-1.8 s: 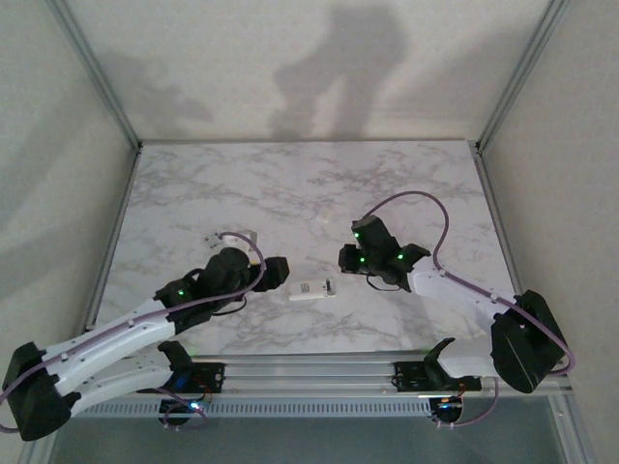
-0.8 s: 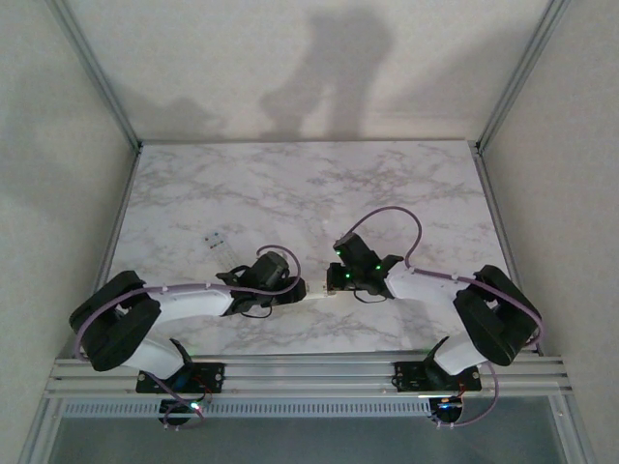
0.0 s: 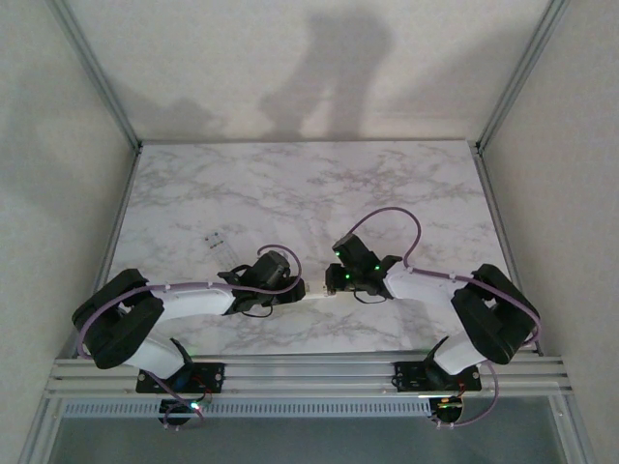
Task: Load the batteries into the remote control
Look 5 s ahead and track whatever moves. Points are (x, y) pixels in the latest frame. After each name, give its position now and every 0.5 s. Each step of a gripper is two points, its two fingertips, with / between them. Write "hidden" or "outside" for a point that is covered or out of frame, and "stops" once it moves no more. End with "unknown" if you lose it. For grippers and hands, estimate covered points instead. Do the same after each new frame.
robot's right gripper: (330, 278)/(336, 279) (334, 276)/(339, 277) (332, 280)/(336, 280) (332, 280)/(336, 280) (330, 276)/(335, 277) (331, 278)/(333, 278) (339, 288)/(341, 289) (334, 274)/(340, 274) stops

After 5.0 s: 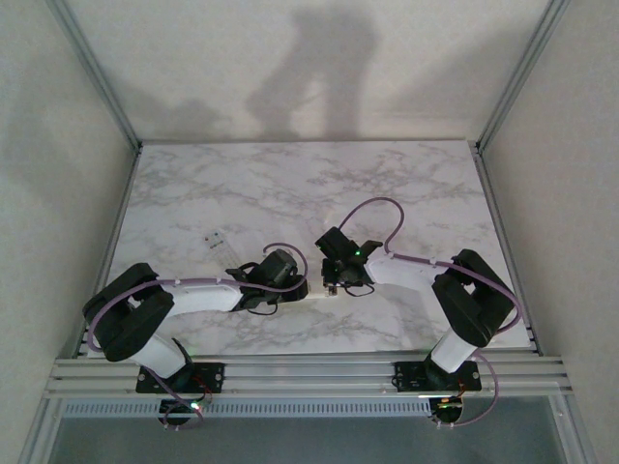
robot's right gripper: (332, 277)/(335, 278) (334, 280)/(335, 280) (335, 284)/(335, 284) (335, 284)/(335, 284) (335, 289)/(339, 289) (339, 291)/(343, 291) (342, 287)/(345, 288) (341, 288)/(344, 289) (338, 289)/(343, 291) (343, 284)/(348, 286) (343, 281)/(346, 281)

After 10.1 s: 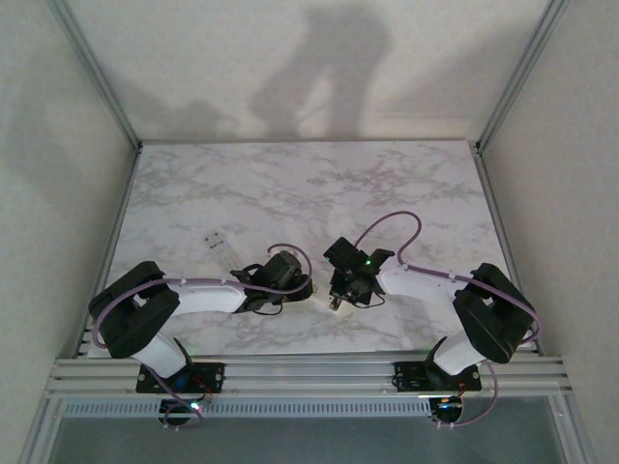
black and copper battery: (337, 303) (337, 304) (337, 304) (337, 305) (337, 307) (340, 314) (344, 321) (347, 329) (347, 340) (351, 349) (342, 330)
robot's left gripper: (295, 287)/(308, 286) (295, 287)/(308, 286) (295, 287)/(309, 286) (295, 287)/(308, 286) (295, 287)/(309, 286) (299, 289)/(312, 287) (299, 290)/(313, 288) (297, 288)/(314, 286) (281, 268)/(307, 264) (273, 279)/(300, 276) (273, 280)/(300, 278)
robot's right gripper: (340, 293)/(342, 294) (339, 295)/(342, 296) (339, 295)/(342, 296) (339, 295)/(343, 296) (339, 299)/(343, 300) (345, 303)/(353, 305) (342, 303)/(345, 304) (342, 300)/(346, 300) (350, 334)/(364, 343) (350, 345)/(353, 348) (345, 326)/(346, 327)

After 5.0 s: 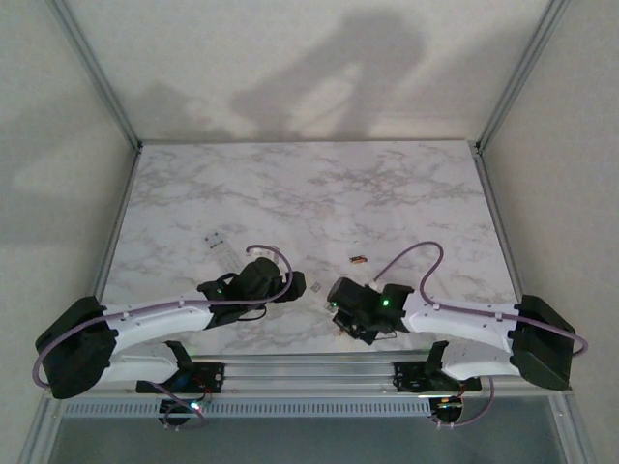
black and copper battery: (342, 330) hidden (368, 311) (368, 311) hidden (368, 311) (368, 311) (368, 311) (368, 311) hidden hidden
robot's left gripper: (273, 280)/(300, 278) (274, 274)/(300, 271) (272, 271)/(297, 269) (270, 261)/(297, 259) (275, 224)/(306, 237) (274, 240)/(300, 263) (277, 238)/(303, 261) (275, 237)/(301, 261) (273, 236)/(299, 260) (245, 227)/(277, 248) (237, 220)/(270, 239)
robot's right gripper: (345, 325)/(345, 326) (361, 297)/(363, 297) (363, 308)/(369, 306) (361, 293)/(370, 297) (366, 299)/(375, 317) (366, 293)/(372, 312) (356, 291)/(376, 298) (363, 308)/(380, 306) (362, 311)/(364, 310) (357, 263)/(357, 263) (360, 285)/(360, 285)

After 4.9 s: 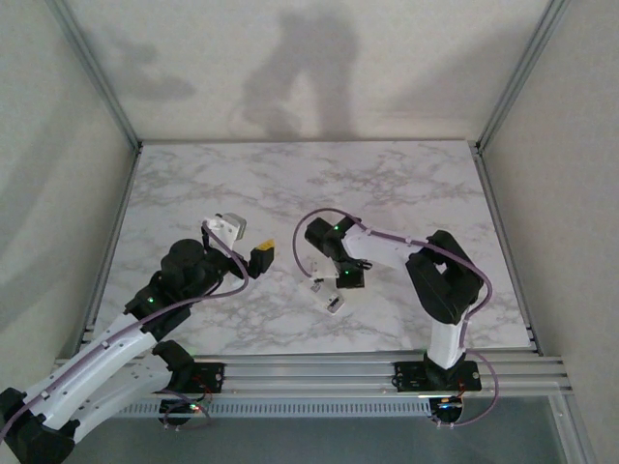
black and copper battery: hidden hidden hidden hidden (358, 284) (358, 284) (358, 286) (367, 279) (381, 286) (377, 289) (347, 289)
robot's left gripper: (237, 220)/(270, 239) (238, 219)/(270, 239) (238, 219)/(270, 239) (245, 223)/(275, 242) (247, 224)/(276, 243) (247, 224)/(277, 243) (248, 224)/(277, 244) (280, 227)/(304, 233) (300, 265)/(321, 272) (294, 274)/(311, 279) (291, 264)/(316, 266)
robot's right gripper: (354, 279)/(354, 279) (359, 289)/(359, 282) (353, 271)/(356, 259) (366, 267)/(376, 277) (366, 274)/(371, 288) (364, 276)/(367, 287) (364, 284)/(365, 287) (375, 268)/(375, 268) (394, 279)/(395, 280) (384, 284)/(386, 285) (353, 274)/(354, 274)

